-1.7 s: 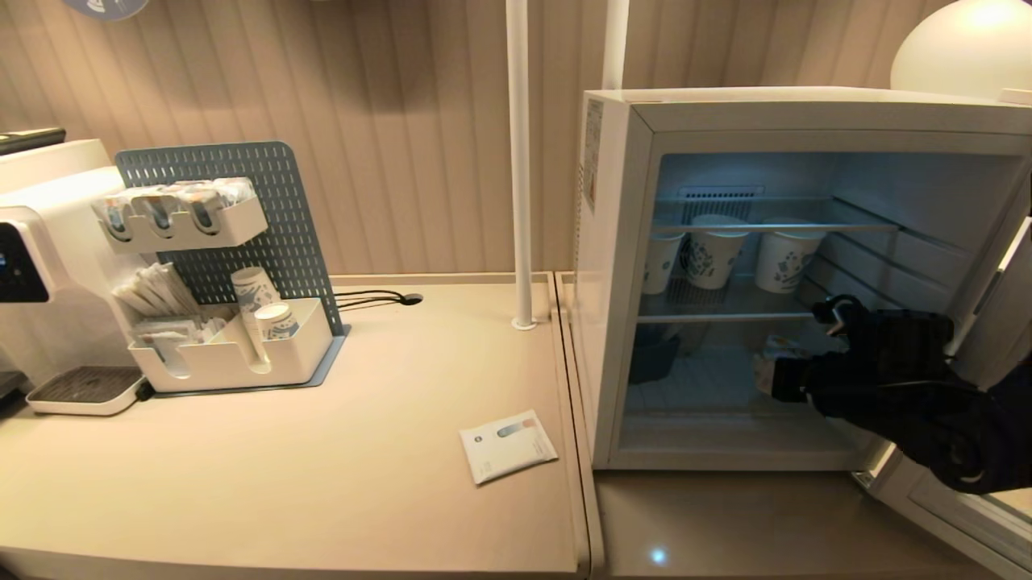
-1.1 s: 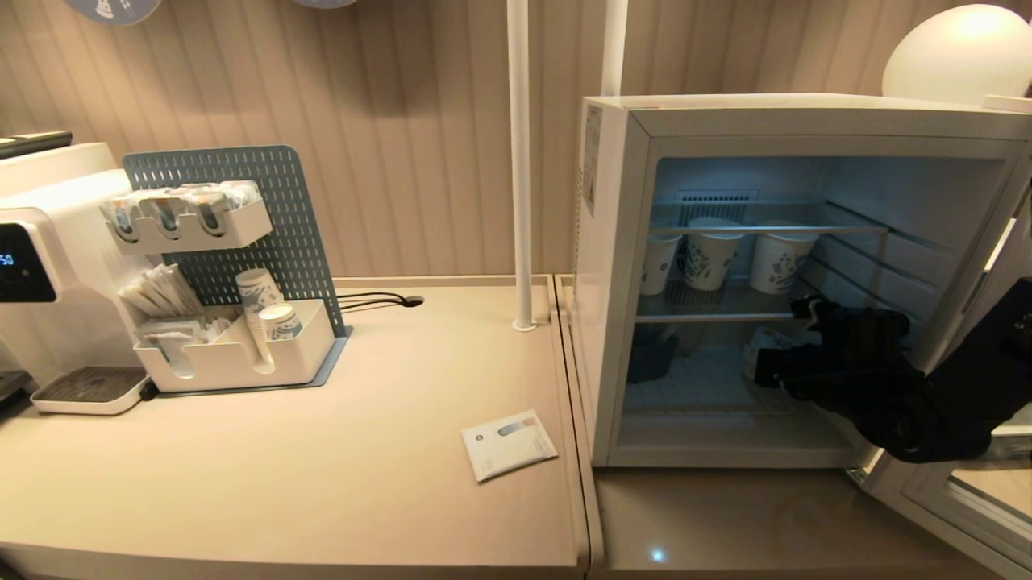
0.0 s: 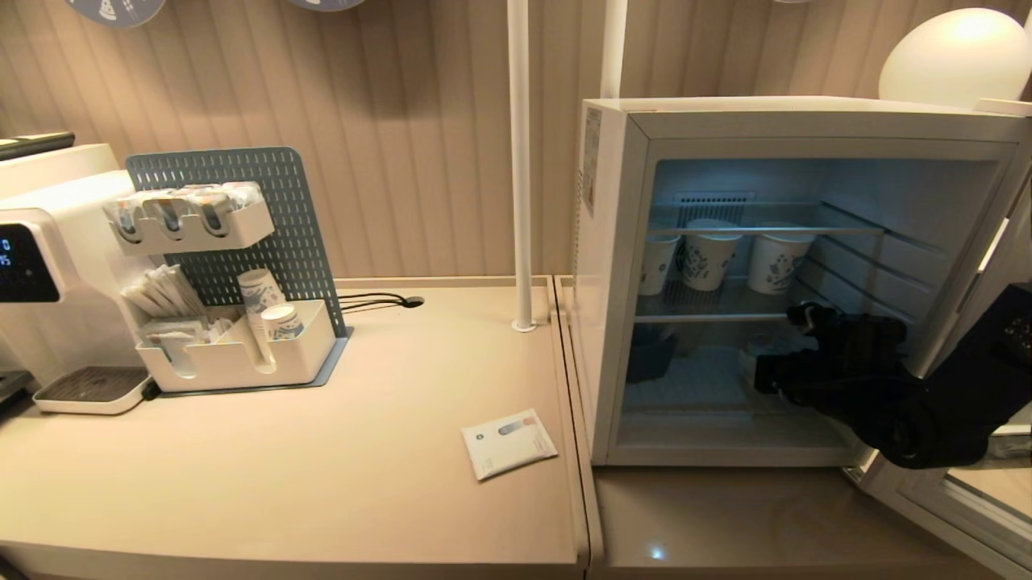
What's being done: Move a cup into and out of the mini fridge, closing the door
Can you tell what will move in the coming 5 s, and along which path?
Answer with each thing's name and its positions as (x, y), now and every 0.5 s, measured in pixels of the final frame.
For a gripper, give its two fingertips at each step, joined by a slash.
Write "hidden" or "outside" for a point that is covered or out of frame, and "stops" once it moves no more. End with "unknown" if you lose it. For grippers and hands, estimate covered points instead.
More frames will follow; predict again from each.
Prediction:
small yogurt cup: (771, 367) (775, 371) (784, 372) (784, 372) (782, 372) (781, 371) (780, 371) (780, 371) (760, 351) (733, 321) (702, 306)
mini fridge door with glass window: (993, 422) (995, 422) (1000, 422) (1000, 422) (996, 419) (995, 419) (995, 419) (995, 419) (985, 366) (961, 316) (929, 298)
robot's right gripper: (752, 393)/(789, 395) (744, 398)/(796, 400) (761, 422)/(820, 422) (784, 415)/(856, 413) (869, 396)/(938, 394) outside outside outside outside stops

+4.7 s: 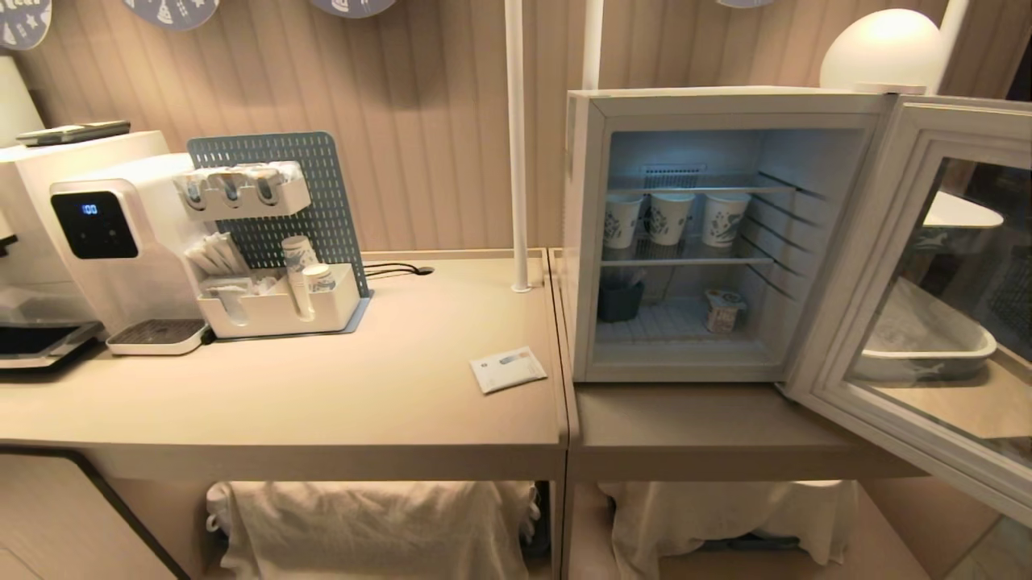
small yogurt cup: (724, 311) (690, 304) (657, 297) (615, 296) (568, 298) (537, 299) (510, 300) stops
mini fridge door with glass window: (951, 301) (918, 297) (884, 292) (837, 290) (780, 290) (736, 291) (697, 292) (698, 292) (699, 292) (679, 298) (634, 310)
robot's right gripper: outside outside outside outside outside outside outside (991, 454)/(993, 454) (868, 364)/(869, 365) (821, 381)/(821, 383) (738, 368)/(739, 369)

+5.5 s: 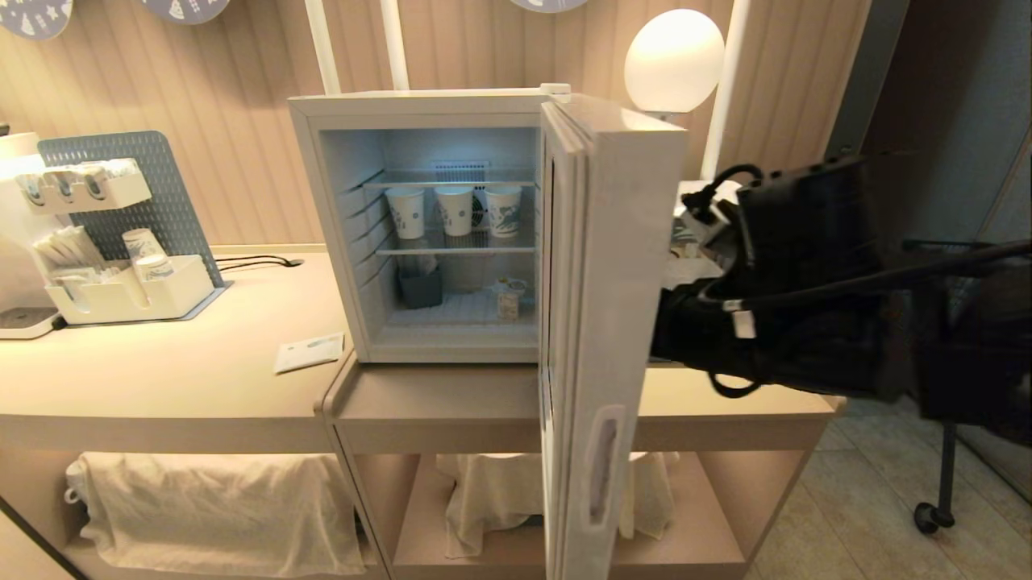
small yogurt cup: (510, 300) hidden hidden hidden (510, 300) (510, 300) (510, 300) (510, 300) (510, 300) (511, 320) (531, 328)
mini fridge door with glass window: (592, 322) (460, 304) (423, 255) (429, 244) (429, 243) (429, 243) (429, 243) (429, 243) (429, 243) (422, 261) (450, 268)
robot's right gripper: (617, 333)/(619, 333) (516, 278)/(518, 277) (460, 307)/(462, 306) (481, 298)/(483, 297) (712, 165)/(715, 165) outside outside outside outside stops

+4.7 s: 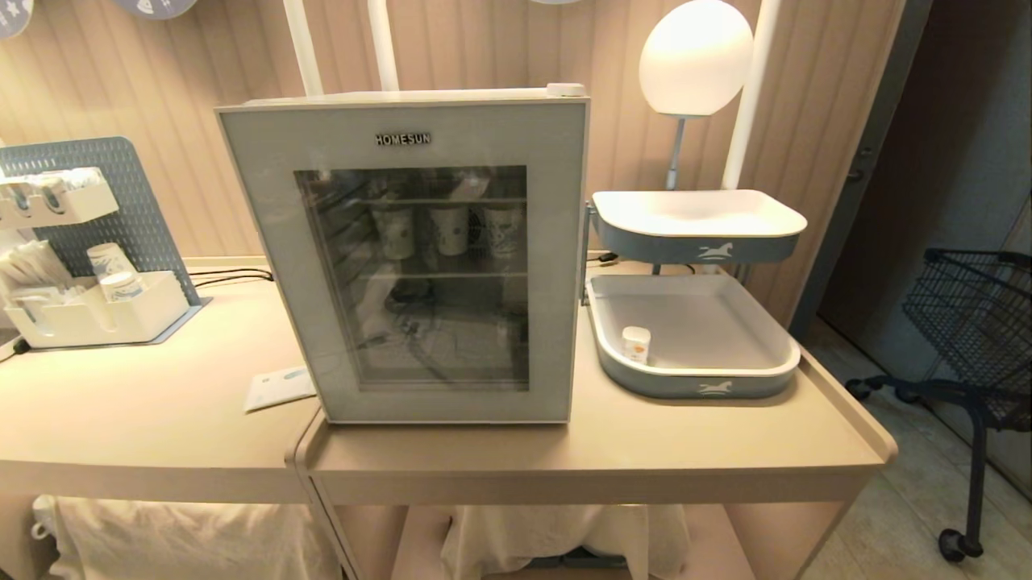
small yogurt cup: (511, 329) (541, 327) (570, 325) (604, 323) (619, 322) stops
mini fridge door with glass window: (419, 269) (466, 268) (513, 267) (562, 265) (585, 264) stops
robot's left gripper: outside outside outside outside outside outside (168, 327)/(171, 327) (297, 293)/(313, 288) (333, 300)/(333, 301) (349, 307)/(350, 308) (375, 301)/(378, 308)

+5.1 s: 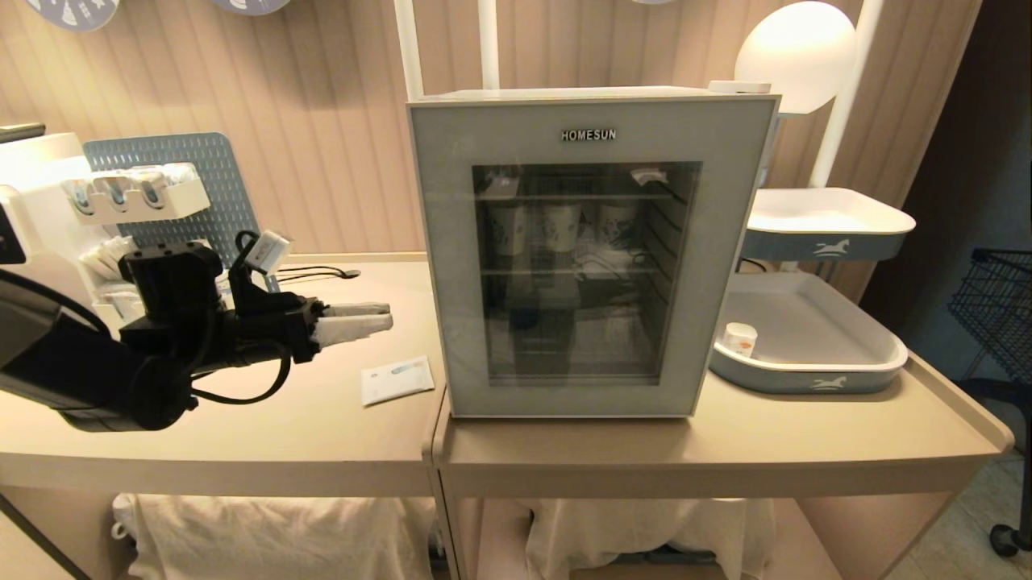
robot's left gripper: (384, 303)/(388, 316) (412, 305)/(421, 335) (425, 308)/(437, 339) (433, 297)/(455, 328) (442, 302)/(461, 329) (440, 297)/(453, 316) (435, 311)/(444, 332) (415, 343)/(415, 384) (402, 388)/(373, 502) (320, 301)/(328, 327) (349, 306)/(355, 312)

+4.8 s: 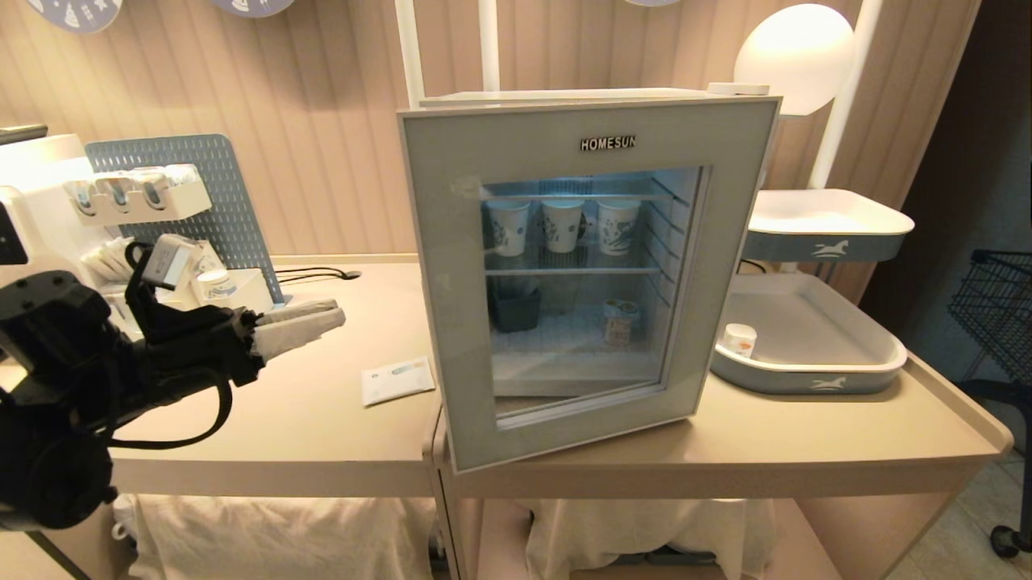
mini fridge door with glass window: (585, 282) (585, 282) (585, 282) (593, 292) (610, 314) (698, 325) (795, 333) (887, 342) stops
robot's left gripper: (331, 299)/(338, 310) (385, 327)/(386, 328) (438, 335)/(439, 336) (457, 344)/(458, 345) (504, 378)/(505, 379) (614, 496)/(616, 500) (551, 468)/(553, 472) (362, 345)/(365, 347) outside outside outside

